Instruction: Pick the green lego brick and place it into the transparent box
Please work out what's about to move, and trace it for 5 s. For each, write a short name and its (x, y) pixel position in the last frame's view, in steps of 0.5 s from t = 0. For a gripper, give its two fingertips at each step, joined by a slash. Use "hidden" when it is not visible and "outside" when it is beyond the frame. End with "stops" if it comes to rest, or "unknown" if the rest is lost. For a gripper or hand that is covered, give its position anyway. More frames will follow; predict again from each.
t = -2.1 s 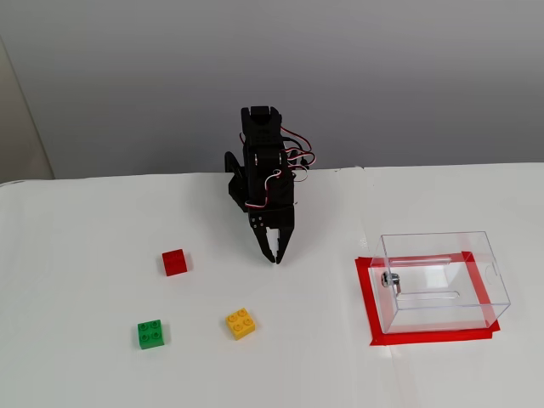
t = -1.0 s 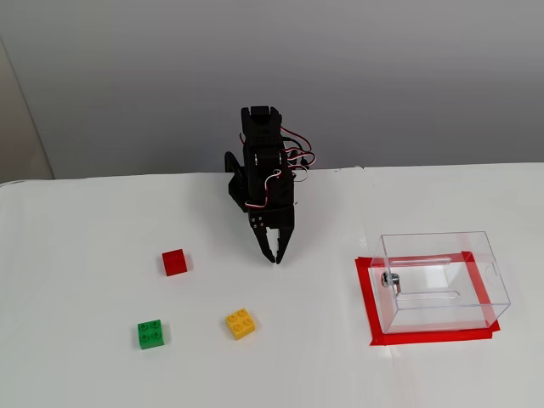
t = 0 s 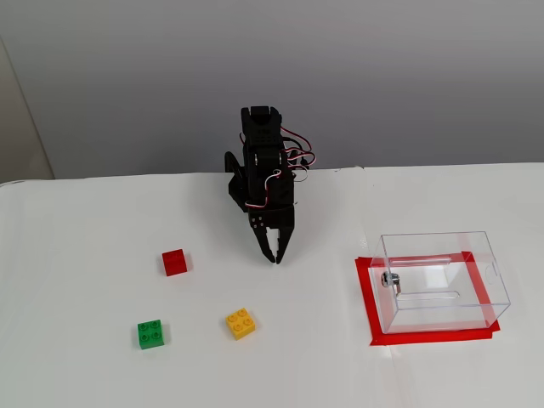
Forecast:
black robot gripper: (274, 262)/(278, 263) (274, 259)/(278, 261) (263, 258)/(268, 260) (240, 264)/(245, 265) (202, 290)/(206, 292) (173, 312)/(177, 314) (157, 316)/(164, 317) (137, 323)/(157, 320) (125, 327)/(161, 322) (122, 325)/(168, 320) (127, 327)/(176, 321)

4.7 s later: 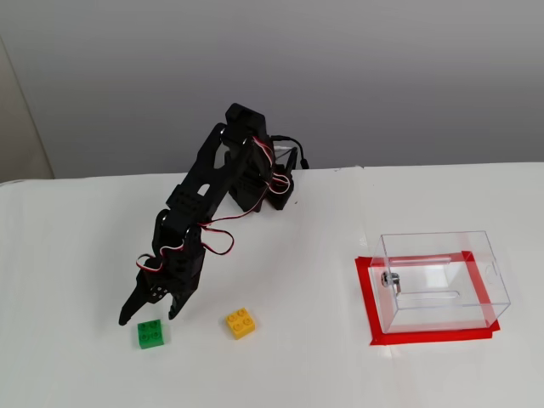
green lego brick: (150, 334) (150, 334) (150, 334) (150, 334) (156, 332) (162, 330) (158, 313) (180, 299) (254, 293) (337, 280) (408, 256)
black robot gripper: (121, 324)/(171, 319) (132, 330)/(180, 322) (127, 338)/(175, 331) (129, 340)/(173, 334) (138, 340)/(173, 334) (146, 339)/(174, 333) (140, 321)/(171, 322) (160, 306)/(195, 310) (236, 305)/(268, 301) (324, 295)/(349, 284) (401, 272)/(416, 257)

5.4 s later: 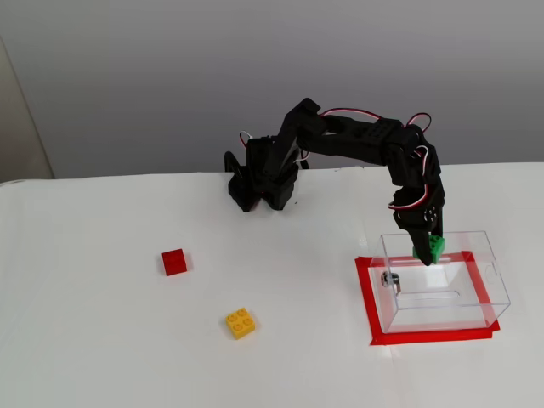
green lego brick: (429, 249) (424, 261) (420, 273) (416, 283) stops
black robot gripper: (428, 265)/(439, 250) (435, 266)/(444, 252) (442, 267)/(449, 254) (440, 266)/(445, 255) (402, 256)/(407, 251) (361, 247)/(366, 246) (313, 238)/(318, 239) (274, 235)/(279, 237) (273, 250)/(278, 252) (271, 266)/(276, 268) (271, 267)/(276, 268)

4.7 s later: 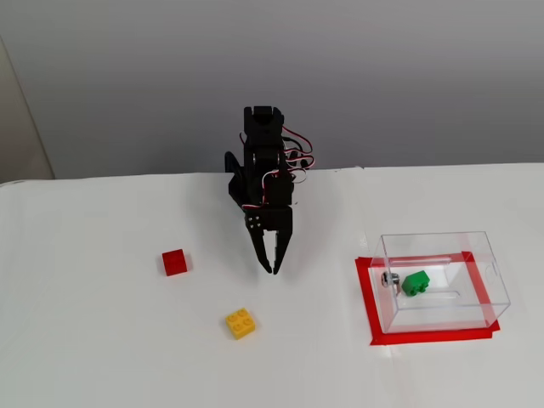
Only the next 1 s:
black robot gripper: (270, 272)/(275, 274) (271, 264)/(276, 265) (271, 260)/(276, 261)

